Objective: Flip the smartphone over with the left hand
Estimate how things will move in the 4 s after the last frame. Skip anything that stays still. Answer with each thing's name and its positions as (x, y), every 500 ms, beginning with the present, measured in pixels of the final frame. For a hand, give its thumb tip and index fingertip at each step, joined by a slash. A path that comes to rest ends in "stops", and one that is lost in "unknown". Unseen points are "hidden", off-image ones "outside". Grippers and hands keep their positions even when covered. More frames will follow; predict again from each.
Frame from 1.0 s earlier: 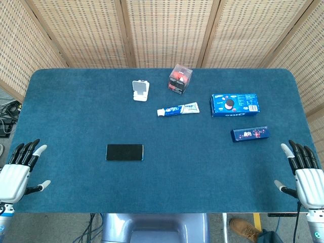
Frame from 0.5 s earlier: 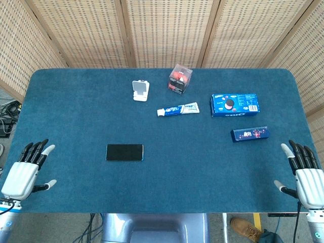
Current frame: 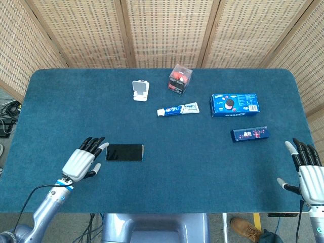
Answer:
smartphone with turquoise back: (125, 152) (125, 152) (125, 152) (125, 152) (124, 149) (124, 143) (128, 133) (130, 127) (130, 127)
left robot hand: (100, 164)/(108, 144) (114, 164)/(122, 144) (122, 163)/(129, 143) (125, 162)/(132, 142) (124, 157)/(131, 141) (123, 149)/(131, 135) (128, 136)/(136, 123) (126, 131)/(131, 112) (118, 137)/(122, 106)

